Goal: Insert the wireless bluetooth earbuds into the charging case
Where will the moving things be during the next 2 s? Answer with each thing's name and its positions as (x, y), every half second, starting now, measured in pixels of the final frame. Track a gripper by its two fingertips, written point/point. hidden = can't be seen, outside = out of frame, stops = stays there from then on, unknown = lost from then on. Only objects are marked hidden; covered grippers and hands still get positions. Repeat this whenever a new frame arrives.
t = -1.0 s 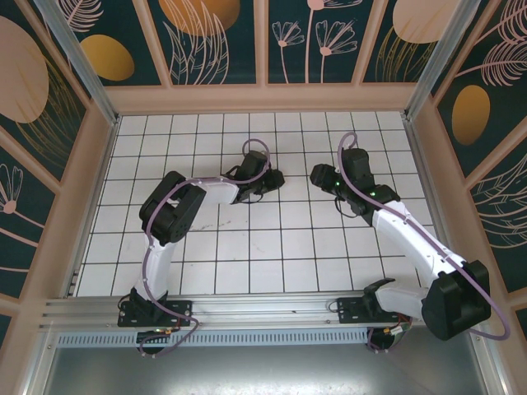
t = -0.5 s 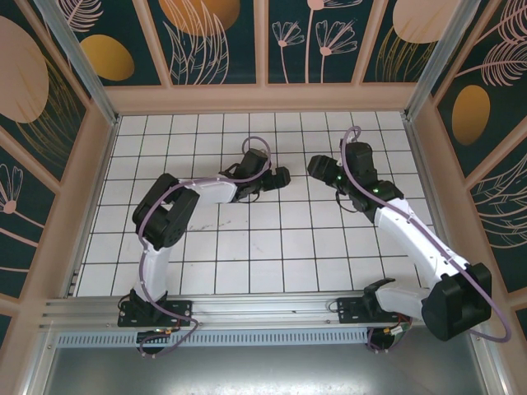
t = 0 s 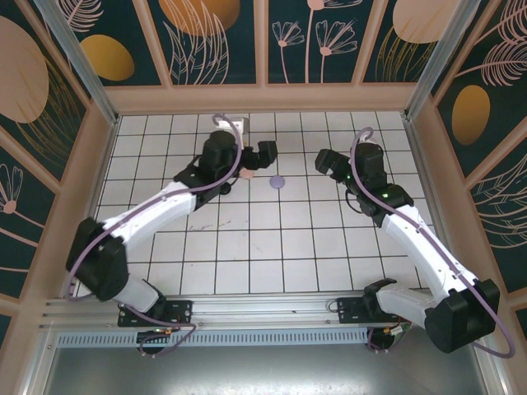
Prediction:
robot's left gripper: (246, 143)/(272, 144) (187, 142)/(220, 149) (156, 183)/(187, 185) (143, 183)/(174, 182) (142, 177)/(172, 175)
robot's right gripper: (324, 156)/(351, 166) (362, 165)/(390, 178) (378, 169)/(405, 183) (362, 182)/(390, 190) (358, 176)/(386, 181)

